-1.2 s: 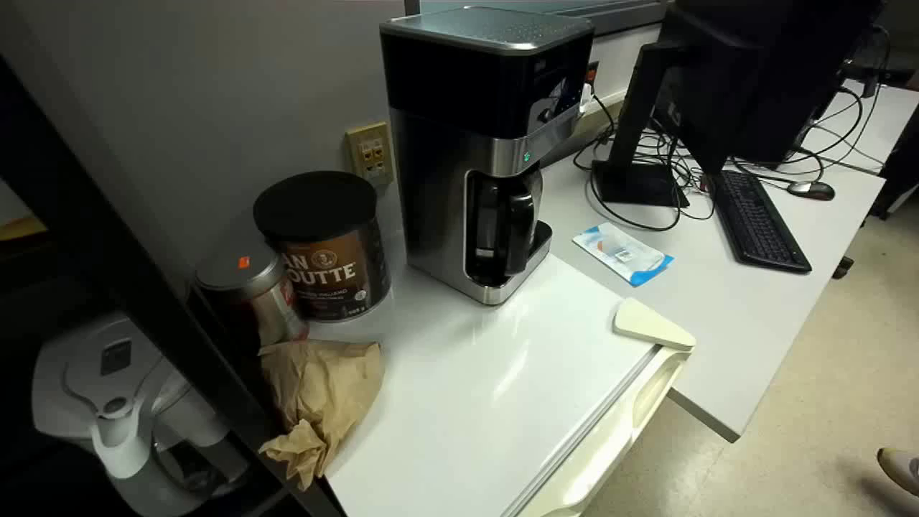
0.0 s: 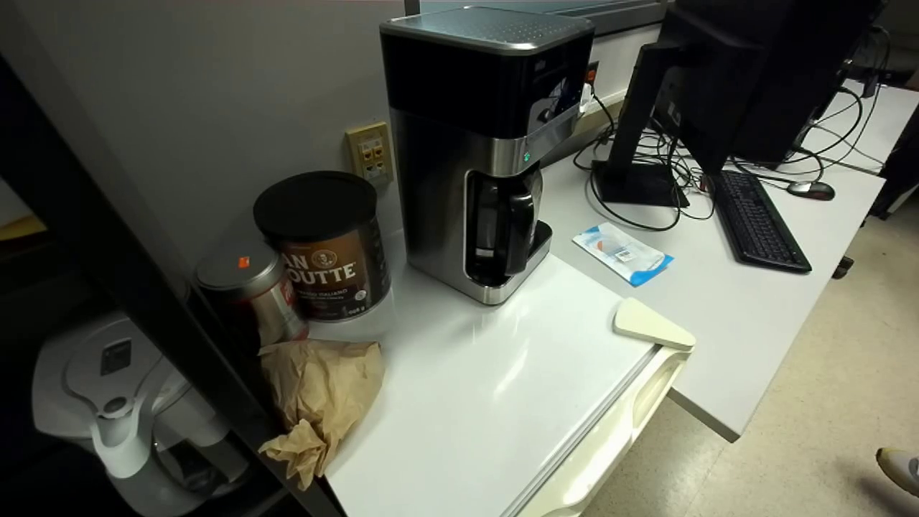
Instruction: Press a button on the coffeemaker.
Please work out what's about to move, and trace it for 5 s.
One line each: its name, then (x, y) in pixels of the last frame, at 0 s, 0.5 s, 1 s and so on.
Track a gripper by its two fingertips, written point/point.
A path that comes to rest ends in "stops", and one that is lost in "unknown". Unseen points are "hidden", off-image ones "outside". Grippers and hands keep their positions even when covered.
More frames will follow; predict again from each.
gripper: outside outside outside (849, 131)/(850, 132) (722, 131)/(722, 132) (656, 122)/(656, 123) (621, 121)/(621, 121) (597, 118)/(597, 119) (586, 116)/(586, 117) stops

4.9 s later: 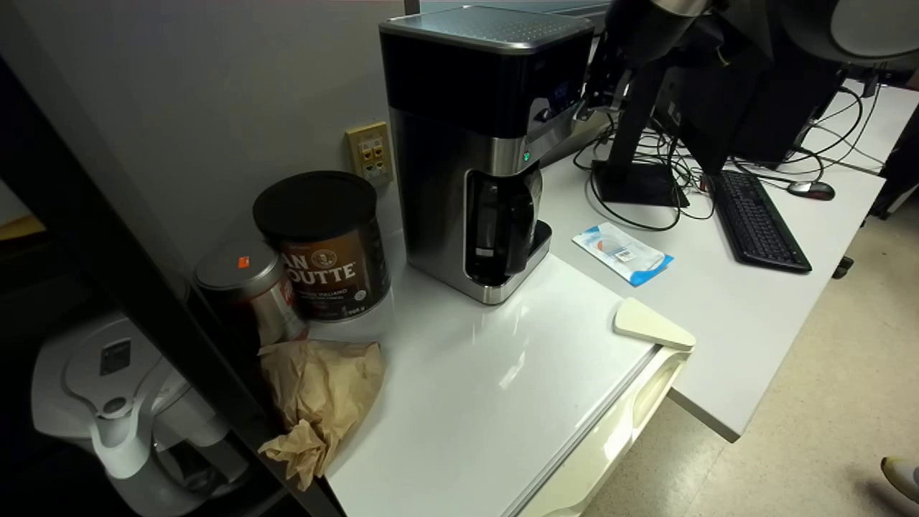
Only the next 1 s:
gripper: (579, 115)/(579, 116) (598, 126)/(598, 127) (652, 134)/(652, 135)

